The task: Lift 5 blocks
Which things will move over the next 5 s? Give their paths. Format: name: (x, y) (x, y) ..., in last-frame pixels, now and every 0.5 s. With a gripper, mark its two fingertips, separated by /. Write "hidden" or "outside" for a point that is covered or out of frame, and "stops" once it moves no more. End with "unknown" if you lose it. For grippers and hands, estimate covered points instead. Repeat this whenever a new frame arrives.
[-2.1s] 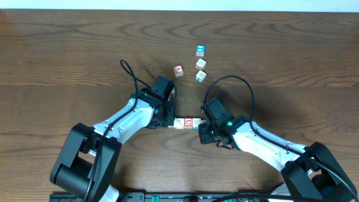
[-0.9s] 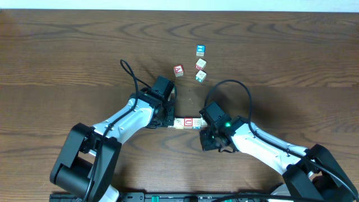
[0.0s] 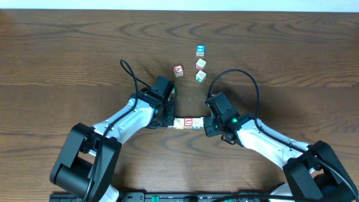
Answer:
white picture block: (171, 122) (169, 122) (169, 122) (169, 122) (169, 121) (168, 120) (168, 120) (168, 118) (169, 117) stops
white block with yellow side: (179, 123) (178, 123) (178, 123) (178, 122) (178, 121) (177, 120) (177, 120) (178, 118) stops
red U block: (188, 123) (187, 123) (187, 123) (187, 122) (187, 121) (187, 120) (187, 120) (187, 119) (187, 117) stops
robot's left gripper: (165, 121)/(166, 121) (164, 121)/(165, 122) (164, 121)/(165, 121) (165, 121)/(166, 121) (165, 120)/(166, 120) (164, 117)/(165, 117) (164, 117)/(165, 117) (165, 115)/(165, 116) stops
robot's right gripper: (210, 123)/(210, 123) (208, 123)/(208, 123) (207, 123)/(207, 123) (207, 122)/(207, 122) (207, 122)/(207, 122) (207, 121)/(207, 121) (207, 120)/(207, 120) (207, 119)/(207, 119) (208, 117)/(208, 117) stops

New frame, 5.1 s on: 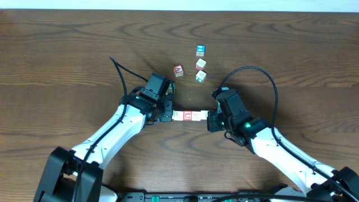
red U block: (187, 116) (187, 115) (187, 114) (188, 113) (188, 112) (187, 112) (187, 111) stops
white block with blue side: (196, 116) (196, 115) (196, 115) (197, 114) (197, 113) (196, 112) (196, 111) (196, 110) stops
white wooden block: (205, 115) (205, 115) (205, 114) (206, 113) (206, 112) (205, 111) (206, 110) (206, 109) stops
robot's right gripper: (208, 115)/(208, 115) (208, 115)/(208, 115) (208, 115)/(208, 115) (209, 113)/(209, 113) (209, 111)/(209, 111) (208, 111)/(208, 111) (208, 110)/(208, 110) (209, 110)/(209, 110) (208, 105)/(208, 105) stops

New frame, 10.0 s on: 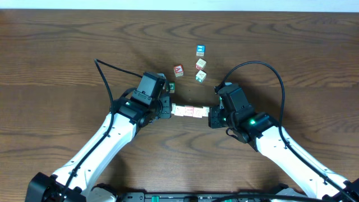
white picture block: (171, 109) (171, 108) (171, 111) (171, 111) (170, 112) (170, 112) (170, 114) (170, 117) (170, 117) (171, 118) (176, 119)
white block with yellow side: (179, 111) (180, 111) (181, 112) (181, 112) (180, 113) (179, 113) (178, 114) (178, 117) (178, 118) (179, 120) (185, 121)
red U block: (189, 111) (189, 111) (190, 112) (190, 112) (189, 113) (188, 113) (187, 114) (186, 116) (186, 117) (188, 120) (194, 121)
white block with blue side: (198, 113) (199, 112) (199, 112) (198, 113) (197, 113) (196, 114) (196, 114) (195, 115) (195, 117) (196, 121) (202, 121)
white wooden block: (207, 112) (208, 111) (207, 110) (206, 112) (206, 112) (205, 112) (204, 113) (203, 113) (203, 115) (204, 120) (210, 119)
robot's left gripper: (165, 106)/(166, 106) (166, 106)/(166, 106) (166, 109)/(167, 109) (166, 108)/(167, 108) (166, 110)/(167, 110) (166, 111)/(167, 111) (165, 111)/(166, 111) (165, 116)/(165, 116) (164, 115)/(165, 115) (164, 115)/(165, 115) (169, 118)/(172, 118)
robot's right gripper: (210, 112)/(210, 112) (210, 110)/(210, 110) (210, 110)/(210, 110) (209, 111)/(209, 111) (209, 111)/(209, 111) (208, 110)/(208, 110) (206, 112)/(206, 112) (206, 112)/(206, 112) (205, 117)/(205, 117) (207, 126)/(207, 126) (217, 124)/(217, 124)

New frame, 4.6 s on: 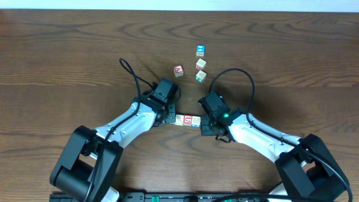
white block with yellow side: (179, 120) (187, 122) stops
red U block: (188, 121) (195, 121) stops
white wooden block: (205, 121) (211, 119) (210, 115) stops
robot's left gripper: (165, 115)/(166, 115) (169, 118)/(174, 118) (157, 112)/(169, 112) (145, 85)/(163, 85) (138, 57)/(162, 55) (124, 67)/(150, 67) (79, 72)/(106, 68) (77, 106)/(101, 101) (87, 116)/(109, 111) (90, 118)/(111, 113) (90, 118)/(111, 113)
robot's right gripper: (209, 127)/(209, 127) (218, 122)/(219, 122) (217, 109)/(227, 110) (231, 74)/(257, 82) (240, 72)/(266, 81) (225, 75)/(250, 81) (223, 76)/(249, 82) stops

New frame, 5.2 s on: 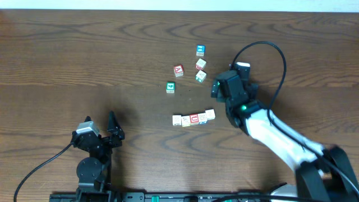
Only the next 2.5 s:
robot's right gripper: (219, 81)/(245, 85) (235, 90)/(265, 95) (270, 107)/(295, 115) (264, 114)/(290, 120) (260, 115)/(287, 118) (260, 115)/(287, 118)

